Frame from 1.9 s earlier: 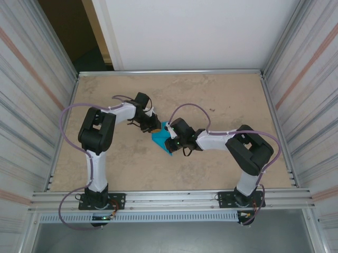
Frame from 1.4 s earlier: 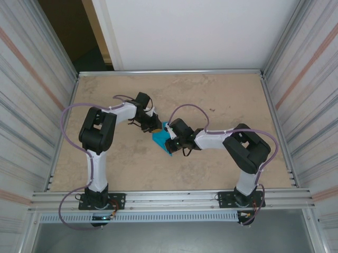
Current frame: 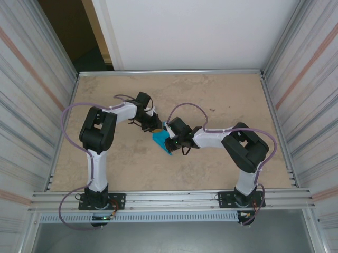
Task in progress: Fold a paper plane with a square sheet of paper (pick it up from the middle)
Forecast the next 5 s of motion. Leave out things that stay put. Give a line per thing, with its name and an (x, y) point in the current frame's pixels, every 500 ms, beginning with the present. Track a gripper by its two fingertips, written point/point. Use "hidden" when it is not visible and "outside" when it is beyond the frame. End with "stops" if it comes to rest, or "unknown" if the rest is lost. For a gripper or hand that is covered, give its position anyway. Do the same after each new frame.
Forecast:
robot's left gripper: (161, 131)/(162, 130) (159, 126)/(161, 125) (156, 130)/(158, 129) (160, 138)/(161, 138) (161, 141)/(162, 140) (160, 144)/(161, 144) stops
robot's right gripper: (167, 145)/(167, 145) (166, 145)/(167, 145) (166, 145)/(166, 145) (166, 145)/(166, 145) (166, 145)/(166, 145) (165, 145)/(166, 144) (163, 145)/(167, 143) (170, 141)/(174, 141) (163, 147)/(164, 147) stops

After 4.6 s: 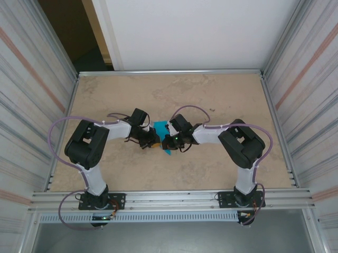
robot's left gripper: (160, 144)/(160, 144) (159, 142)/(160, 141) (159, 142)/(159, 142) (159, 142)/(159, 142) (159, 142)/(159, 142) (159, 142)/(159, 142) (159, 142)/(160, 142) (159, 142)/(160, 142) (159, 141)/(160, 141) (152, 134)/(155, 133) (146, 126)/(150, 125)
robot's right gripper: (163, 147)/(163, 147) (163, 148)/(163, 148) (164, 149)/(165, 149) (166, 152)/(167, 152) (169, 155)/(170, 155) (161, 146)/(162, 146) (168, 155)/(168, 155) (166, 146)/(166, 146) stops

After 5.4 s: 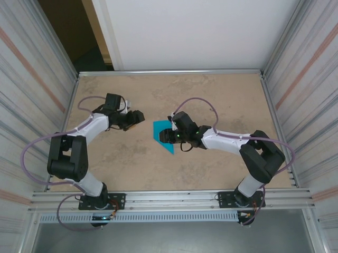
robot's left gripper: (136, 125)/(144, 120) (134, 132)/(146, 124) (139, 132)/(149, 124) (150, 139)/(157, 133) (154, 142)/(157, 138) (154, 141)/(158, 138) (157, 138)/(160, 135) (158, 136)/(160, 133) (159, 135)/(160, 134) (159, 135)/(159, 134) (159, 132)/(159, 132)
robot's right gripper: (161, 136)/(168, 136) (164, 139)/(171, 140) (166, 137)/(173, 139) (167, 139)/(171, 140) (168, 139)/(171, 140) (168, 139)/(171, 139) (168, 138)/(171, 139) (167, 138)/(171, 139) (168, 137)/(172, 139) (169, 139)/(176, 138) (163, 143)/(167, 141)

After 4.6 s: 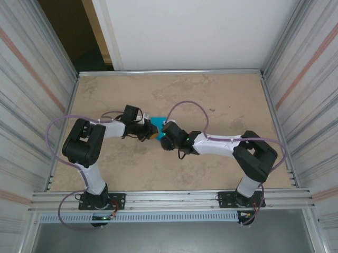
robot's left gripper: (159, 134)/(160, 133) (159, 132)/(159, 132) (159, 132)/(159, 131) (159, 132)/(159, 131) (159, 132)/(159, 131) (159, 131)/(160, 130) (148, 124)/(152, 120) (145, 129)/(149, 124) (156, 133)/(159, 130) (158, 137)/(161, 133) (158, 137)/(162, 134)

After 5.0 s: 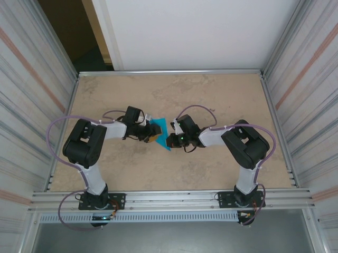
robot's left gripper: (158, 137)/(162, 134) (157, 138)/(163, 134) (157, 138)/(163, 134) (157, 138)/(163, 134) (157, 138)/(163, 134) (157, 138)/(163, 134) (157, 138)/(163, 134) (157, 138)/(163, 134) (153, 128)/(158, 124) (159, 129)/(161, 127) (162, 130)/(163, 129)

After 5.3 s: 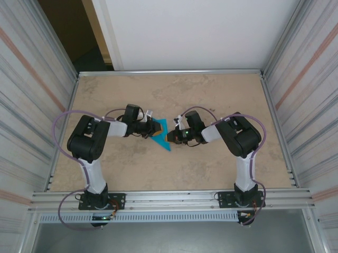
robot's right gripper: (165, 139)/(165, 139) (165, 139)/(165, 139) (164, 138)/(166, 139) (170, 137)/(173, 139) (162, 141)/(164, 141) (164, 144)/(165, 144) (164, 144)/(165, 145) (164, 144)/(165, 145) (166, 138)/(168, 139) (166, 140)/(167, 140) (166, 144)/(167, 144)

